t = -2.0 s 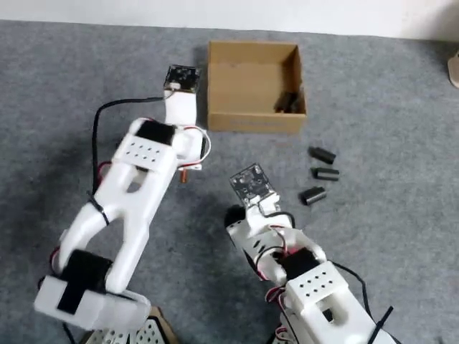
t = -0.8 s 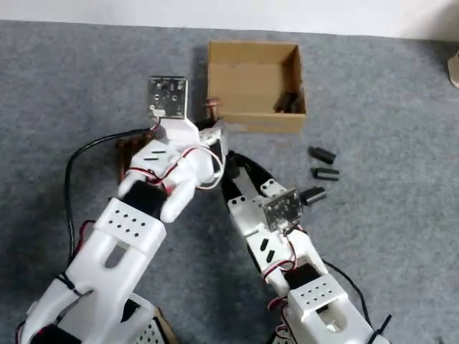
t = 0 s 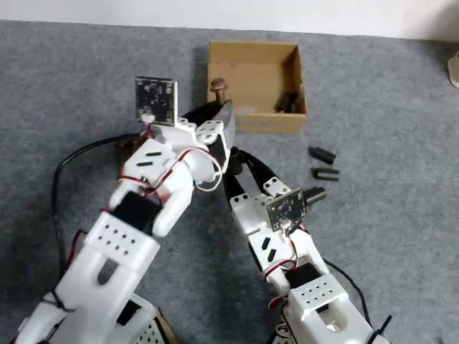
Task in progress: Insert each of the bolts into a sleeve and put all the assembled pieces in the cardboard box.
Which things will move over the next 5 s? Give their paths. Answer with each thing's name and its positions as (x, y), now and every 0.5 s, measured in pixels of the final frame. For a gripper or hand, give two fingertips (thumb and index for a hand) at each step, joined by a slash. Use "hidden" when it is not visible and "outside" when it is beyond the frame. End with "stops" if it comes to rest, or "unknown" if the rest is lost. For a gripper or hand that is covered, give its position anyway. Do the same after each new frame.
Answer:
copper bolt: (222, 107) (226, 122) (227, 136) (229, 150) (241, 162) (257, 158) (275, 132) (289, 104) (287, 80) (283, 92) (261, 95)
black sleeve: (234, 163) (235, 163) (235, 165) hidden hidden (257, 162) (275, 136) (289, 108) (287, 82) (282, 94) (261, 95)
left gripper: (216, 102)/(230, 101) (220, 118)/(235, 118) (222, 133)/(236, 132) (220, 142)/(237, 144) (199, 163)/(234, 167) (175, 180)/(221, 183) (157, 181)/(196, 183) (142, 183)/(176, 182) stops
right gripper: (225, 157)/(238, 150) (226, 158)/(240, 150) (225, 159)/(239, 152) (225, 161)/(239, 154) (235, 164)/(250, 157) (249, 154)/(265, 149) (266, 128)/(282, 124) (279, 100)/(296, 98) (278, 76)/(294, 74) (280, 90)/(296, 88) (288, 94)/(308, 91)

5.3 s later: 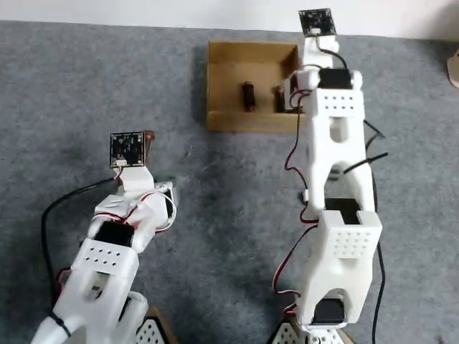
copper bolt: (248, 97) (224, 99) (219, 100) stops
black sleeve: (248, 95) (224, 99) (219, 102) stops
black sleeve: (326, 173) (326, 173) (326, 173) (326, 173) (326, 175) (327, 183) (327, 183) (327, 183) hidden (327, 183) (327, 183)
left gripper: (142, 183)/(176, 182) (142, 183)/(176, 182) (142, 183)/(176, 182) (142, 183)/(176, 182) (142, 183)/(176, 182) (142, 186)/(171, 188) (133, 185)/(156, 187) (135, 162)/(156, 164) (140, 152)/(161, 153) (139, 150)/(159, 152) (138, 150)/(157, 152)
right gripper: (293, 97)/(316, 94) (313, 133)/(334, 120) (313, 159)/(334, 143) (314, 164)/(331, 147) (313, 166)/(325, 150) (314, 166)/(325, 151) (316, 161)/(329, 149) (306, 186)/(320, 174) (299, 219)/(314, 209) (291, 241)/(306, 231) (290, 249)/(305, 239)

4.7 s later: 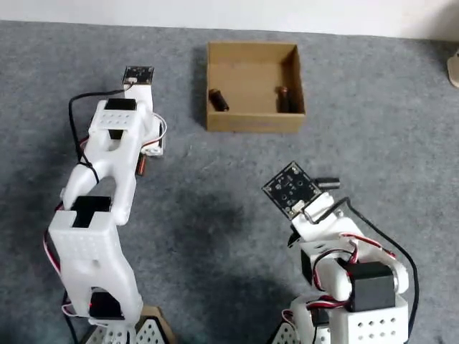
copper bolt: (146, 153) (146, 153) (149, 156) (160, 154) (179, 146) (211, 148) (241, 164) (248, 169) (249, 166) (232, 156) (242, 152)
black sleeve: hidden hidden (293, 240) (284, 211) (273, 188) (269, 189) (255, 196) (251, 197) stops
left gripper: (138, 150)/(157, 153) (138, 149)/(156, 151) (144, 148)/(156, 149) (154, 144)/(164, 143) (172, 136)/(184, 134) (203, 138)/(215, 136) (232, 150)/(246, 147) (241, 153)/(256, 152) (242, 149)/(257, 148) (226, 139)/(240, 137) (233, 135)/(247, 133)
right gripper: (290, 245)/(306, 235) (290, 252)/(305, 242) (285, 244)/(302, 234) (274, 212)/(291, 203) (262, 186)/(279, 178) (259, 187)/(275, 179) (244, 194)/(261, 186) (241, 195)/(257, 187) stops

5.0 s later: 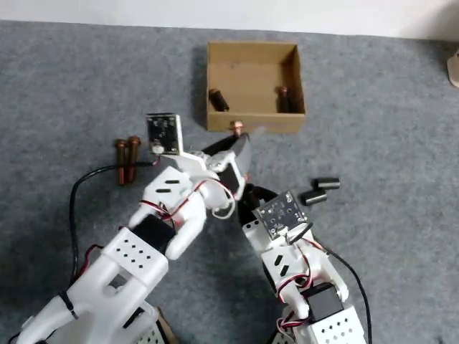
copper bolt: (242, 152) (244, 162) (244, 164) (248, 165) (253, 178) (261, 192) (270, 201) (283, 183) (293, 152) (293, 122) (283, 103)
black sleeve: (251, 196) (251, 197) (253, 197) (259, 197) (260, 198) (263, 199) (270, 203) (283, 184) hidden hidden hidden
left gripper: (233, 135)/(247, 133) (236, 147)/(250, 145) (235, 149)/(249, 147) (238, 152)/(252, 150) (243, 167)/(258, 165) (240, 179)/(270, 183) (230, 182)/(269, 190) (211, 179)/(242, 181) (171, 180)/(190, 179) (141, 186)/(154, 187) (142, 187)/(155, 188)
right gripper: (240, 194)/(257, 187) (241, 194)/(257, 187) (243, 195)/(258, 188) (249, 194)/(264, 186) (250, 193)/(266, 186) (252, 192)/(269, 185) (259, 199)/(277, 193) (273, 180)/(290, 176) (284, 150)/(301, 147) (285, 120)/(302, 118) (275, 102)/(292, 100)

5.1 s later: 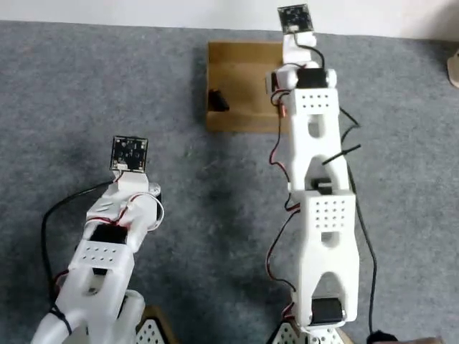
copper bolt: (281, 100) hidden hidden (263, 101) stops
black sleeve: hidden hidden hidden (313, 197) (313, 197) (313, 197) (313, 197) (313, 197) (311, 200) (304, 207) (300, 213)
left gripper: (143, 187)/(155, 188) (143, 187)/(155, 188) (143, 187)/(155, 188) (143, 187)/(155, 188) (143, 187)/(155, 188) (143, 187)/(155, 188) (143, 187)/(155, 188) (143, 187)/(155, 188) (142, 187)/(155, 187) (137, 182)/(151, 182) (129, 171)/(145, 170)
right gripper: (273, 100)/(290, 97) (267, 101)/(288, 99) (294, 106)/(315, 106) (321, 111)/(342, 113) (323, 144)/(345, 152) (324, 163)/(345, 178) (324, 171)/(344, 190) (322, 174)/(341, 193) (317, 179)/(336, 195) (308, 188)/(327, 196) (300, 192)/(317, 198)
human hand: (380, 343)/(363, 343) (366, 328)/(341, 334) outside outside outside outside outside outside outside outside outside

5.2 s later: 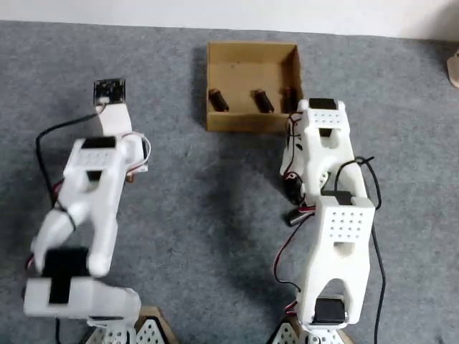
copper bolt: (133, 159) (133, 160) (134, 160) (137, 162) (147, 155) (164, 135) (188, 112) (235, 109) (260, 136) (257, 142) (260, 145)
black sleeve: hidden hidden hidden hidden (298, 177) (290, 174) (274, 170) (255, 175) hidden hidden hidden
left gripper: (126, 167)/(142, 166) (127, 163)/(143, 162) (127, 159)/(143, 158) (131, 157)/(144, 157) (142, 149)/(153, 149) (159, 130)/(170, 130) (183, 110)/(195, 109) (229, 109)/(243, 108) (255, 133)/(269, 135) (253, 140)/(267, 142) (256, 143)/(270, 145)
right gripper: (297, 193)/(313, 199) (298, 185)/(314, 188) (299, 176)/(315, 177) (298, 179)/(316, 178) (292, 182)/(312, 180) (280, 175)/(300, 174) (263, 169)/(283, 167) (243, 176)/(264, 171) (245, 180)/(265, 176) stops

